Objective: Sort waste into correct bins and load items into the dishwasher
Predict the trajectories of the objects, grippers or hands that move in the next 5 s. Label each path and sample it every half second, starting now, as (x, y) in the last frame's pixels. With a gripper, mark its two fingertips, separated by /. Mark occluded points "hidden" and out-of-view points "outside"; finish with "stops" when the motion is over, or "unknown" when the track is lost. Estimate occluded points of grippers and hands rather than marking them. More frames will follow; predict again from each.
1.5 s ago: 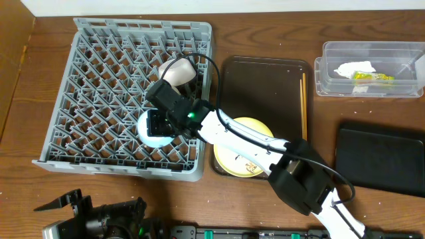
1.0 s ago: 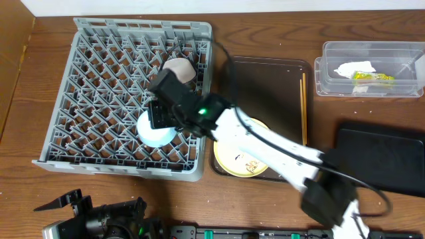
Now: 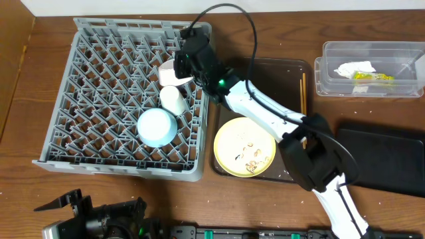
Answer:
right gripper: (184, 75)/(199, 76) (186, 79)/(198, 78) (189, 82)/(196, 80) (185, 77)/(197, 74) (197, 75)/(211, 73) (219, 77)/(232, 75) (241, 78)/(253, 77) (281, 85)/(292, 85) (296, 98)/(306, 98) (297, 106)/(306, 106) (298, 110)/(306, 110)

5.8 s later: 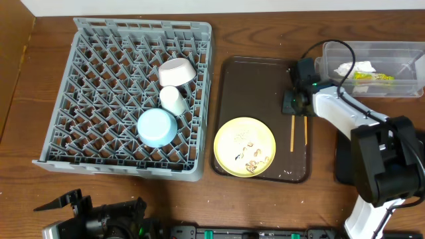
wooden chopstick: (294, 115) (274, 96) (215, 70) (196, 81) (194, 96) (199, 96) (199, 96) (199, 96) (199, 96) (199, 94) (199, 89)
right gripper: (292, 112)/(296, 112) (272, 89)/(276, 89) (214, 63)/(216, 65) (195, 83)/(198, 84) (193, 91)/(197, 92) (214, 76)/(222, 79) (218, 63)/(226, 65) (204, 73)/(212, 74) (200, 77)/(207, 78) (200, 79)/(205, 79) (199, 74)/(202, 75)

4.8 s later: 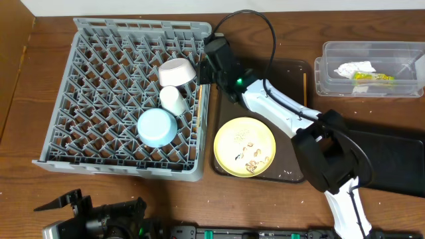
wooden chopstick: (200, 91) (199, 86) (205, 79) (199, 90) (195, 97) stops
right gripper: (200, 79)/(203, 80) (197, 66)/(201, 67) (210, 50)/(213, 51) (202, 60)/(205, 61) (196, 66)/(207, 67) (235, 70)/(254, 73) (266, 83)/(291, 86) (280, 93)/(308, 95) (287, 97)/(315, 98) (287, 89)/(314, 90) (286, 88)/(311, 90)

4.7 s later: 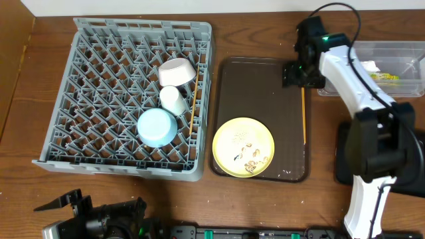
wooden chopstick: (303, 109) (303, 109) (301, 109) (282, 103) (213, 76) (182, 81) (188, 90) (193, 98) stops
right gripper: (287, 84)/(313, 86) (286, 91)/(309, 92) (297, 93)/(300, 93) (279, 87)/(283, 87) (213, 59)/(216, 60) (182, 64)/(186, 65) (187, 74)/(192, 75) (194, 90)/(200, 90) (205, 127)/(214, 123) (218, 147)/(230, 141) (234, 140)/(246, 134)

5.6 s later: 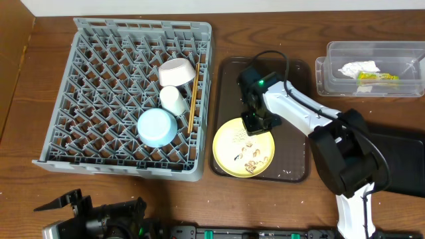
yellow plate: (243, 147) (251, 133) (257, 125) (258, 125) (258, 125) (258, 125) (263, 124) (273, 122) (282, 116) (308, 106) (338, 96)
right gripper: (253, 131)/(266, 127) (267, 121)/(277, 119) (266, 106)/(277, 104) (232, 127)/(244, 122) (221, 145)/(232, 137) (231, 144)/(240, 135) (238, 142)/(245, 135) (246, 136)/(250, 132) (255, 128)/(257, 125) (277, 112)/(280, 109) (303, 94)/(305, 91)

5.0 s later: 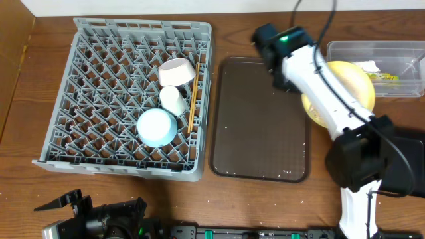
yellow plate: (338, 96) (372, 108) (377, 120) (378, 124) (378, 127) (378, 130) (374, 128) (372, 131) (370, 134) (371, 133) (374, 130)
right gripper: (303, 94)/(305, 91) (355, 87)/(359, 84) (368, 93)/(371, 90) (369, 95)/(372, 93) (370, 97)/(373, 95) (372, 100)/(375, 98) (369, 95)/(373, 97) (370, 98)/(374, 101) (370, 101)/(374, 104) (375, 101)/(380, 104) (382, 98)/(388, 102)

